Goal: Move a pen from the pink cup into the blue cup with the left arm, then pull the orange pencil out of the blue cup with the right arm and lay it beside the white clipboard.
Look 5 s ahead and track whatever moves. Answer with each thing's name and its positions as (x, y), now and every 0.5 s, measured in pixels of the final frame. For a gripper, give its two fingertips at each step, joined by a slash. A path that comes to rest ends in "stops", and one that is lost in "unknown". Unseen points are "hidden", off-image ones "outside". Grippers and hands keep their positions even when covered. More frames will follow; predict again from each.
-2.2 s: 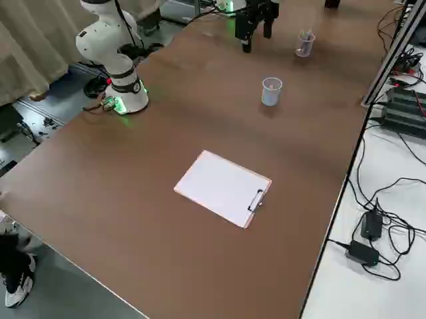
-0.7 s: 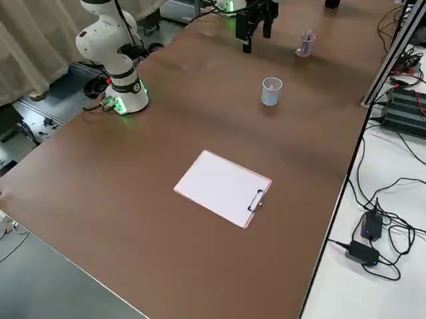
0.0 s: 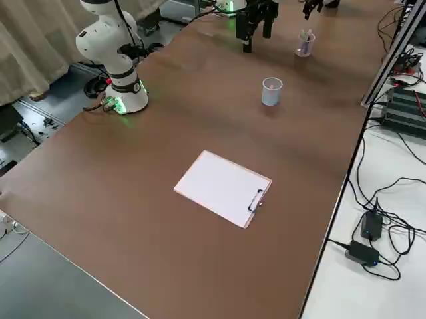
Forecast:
blue pen: (306, 43) (306, 43) (306, 43) (306, 43) (306, 43) (306, 43) (307, 40) (310, 35) (312, 31) (303, 35) (291, 41)
robot's left gripper: (307, 15)/(318, 8) (304, 31)/(314, 26) (304, 36)/(313, 32) (304, 37)/(312, 33) (303, 37)/(310, 33) (304, 37)/(309, 34) (306, 36)/(309, 35) (307, 35)/(310, 34) (314, 24)/(316, 22) (309, 8)/(311, 7) (291, 13)/(294, 12)

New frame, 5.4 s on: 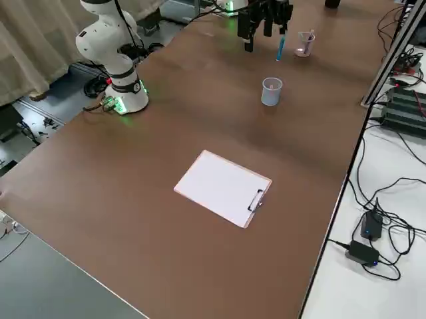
blue pen: (281, 47) (278, 59) (277, 70) (276, 79) (271, 91) stops
robot's left gripper: (282, 31)/(284, 30) (278, 45)/(280, 44) (278, 56)/(280, 55) (280, 58)/(284, 56) (276, 54)/(286, 50) (295, 35)/(301, 27) outside outside outside outside outside
robot's right gripper: (249, 50)/(267, 37) (249, 50)/(266, 37) (249, 51)/(266, 37) (248, 51)/(266, 37) (244, 52)/(260, 39) (263, 68)/(273, 50) (275, 86)/(283, 67) (260, 89)/(270, 71) (261, 89)/(270, 72) (263, 88)/(270, 73) (263, 90)/(269, 78)

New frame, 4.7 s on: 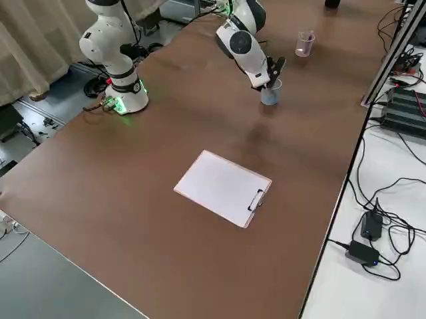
orange pencil: (270, 92) (270, 92) (270, 92) (270, 92) (270, 92) (270, 91) (270, 91) (269, 89) (266, 86) (260, 81) (253, 75)
robot's right gripper: (263, 87)/(269, 74) (263, 90)/(269, 79) (263, 90)/(268, 81) (264, 87)/(268, 79) (265, 85)/(267, 80) (265, 85)/(267, 81) (265, 85)/(267, 82) (266, 83)/(268, 80) (269, 77)/(270, 74) (268, 71)/(269, 67) (256, 69)/(257, 66)

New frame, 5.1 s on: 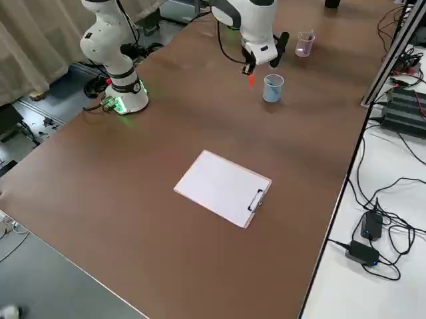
orange pencil: (252, 74) (232, 109) (231, 123) (235, 132) (241, 140) (249, 146) (252, 150) stops
robot's right gripper: (251, 72)/(252, 69) (231, 104)/(233, 101) (234, 124)/(235, 121) (242, 132)/(243, 129) (251, 138)/(252, 135) (263, 149)/(264, 146) (263, 153)/(264, 150) (262, 160)/(266, 143) (271, 138)/(277, 119) (266, 97)/(276, 79) (247, 74)/(267, 59)

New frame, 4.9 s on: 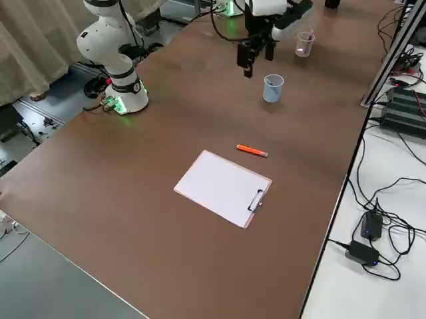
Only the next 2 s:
robot's right gripper: (249, 76)/(268, 60) (245, 62)/(267, 49) (247, 51)/(269, 37) stops

